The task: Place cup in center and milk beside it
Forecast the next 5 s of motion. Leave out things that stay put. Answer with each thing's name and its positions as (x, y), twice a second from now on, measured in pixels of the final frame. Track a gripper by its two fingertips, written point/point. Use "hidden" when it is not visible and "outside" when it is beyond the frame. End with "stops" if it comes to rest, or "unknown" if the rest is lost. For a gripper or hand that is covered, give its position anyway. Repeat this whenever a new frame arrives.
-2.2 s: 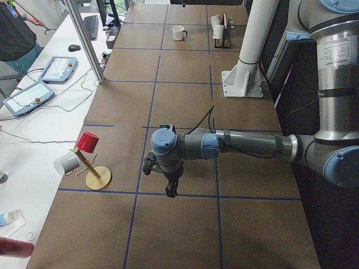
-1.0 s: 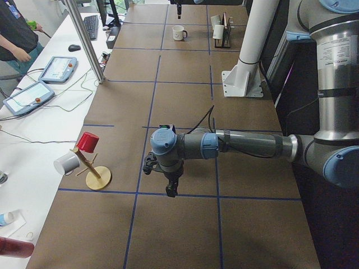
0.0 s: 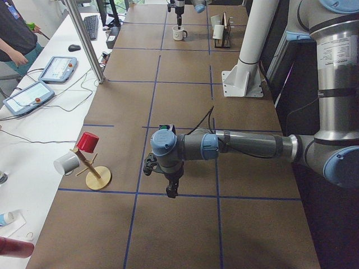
white mug with dark handle: (179, 33) (179, 33) (178, 34) (175, 37) (169, 48) (169, 63) (168, 72) stops
robot's left gripper: (176, 195)/(181, 175) (176, 195)/(181, 175) (176, 195)/(181, 175) (176, 195)/(181, 175) (175, 194)/(181, 175) (175, 194)/(181, 174) (175, 193)/(180, 174) (175, 193)/(181, 174) (175, 193)/(180, 174) (166, 186)/(173, 168) (153, 177)/(162, 159)
robot's right gripper: (180, 29)/(179, 24) (180, 32)/(179, 28) (179, 32)/(179, 31) (174, 33)/(174, 33) (170, 46)/(170, 46) (169, 63)/(169, 62) (170, 71)/(170, 70) (171, 71)/(171, 70) (166, 66)/(168, 61) (160, 41)/(162, 35) (162, 22)/(160, 16)

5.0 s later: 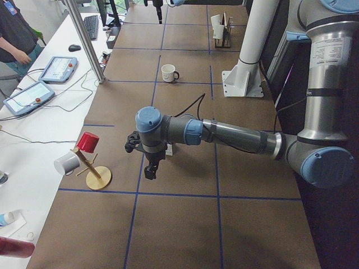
blue and white milk carton: (167, 140) (167, 140) (167, 140) (167, 140) (167, 140) (167, 140) (167, 140) (166, 139) (165, 122) (164, 100) (164, 88)
robot's left gripper: (153, 177)/(162, 160) (148, 173)/(158, 156) (146, 161)/(155, 145) (153, 138)/(159, 122) (161, 131)/(166, 117) (164, 135)/(168, 121) (164, 142)/(168, 128) (162, 140)/(166, 129) (161, 129)/(163, 123) (158, 100)/(160, 95) (163, 76)/(163, 72)
robot's right gripper: (162, 23)/(160, 17) (173, 5)/(171, 0) (185, 3)/outside stops

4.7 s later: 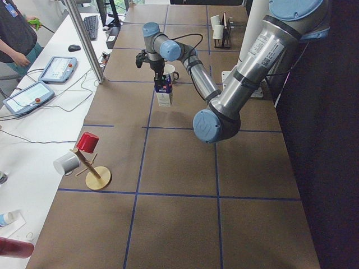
blue and white milk carton: (164, 91) (165, 85) (166, 79) stops
robot's left gripper: (161, 88)/(162, 84) (163, 73)/(164, 69) (164, 72)/(164, 68) (165, 74)/(166, 69) (163, 71)/(165, 63) (158, 78)/(162, 69) (149, 117)/(158, 105) (161, 171)/(168, 154) (169, 191)/(174, 172) (169, 192)/(174, 173) (170, 196)/(175, 177)

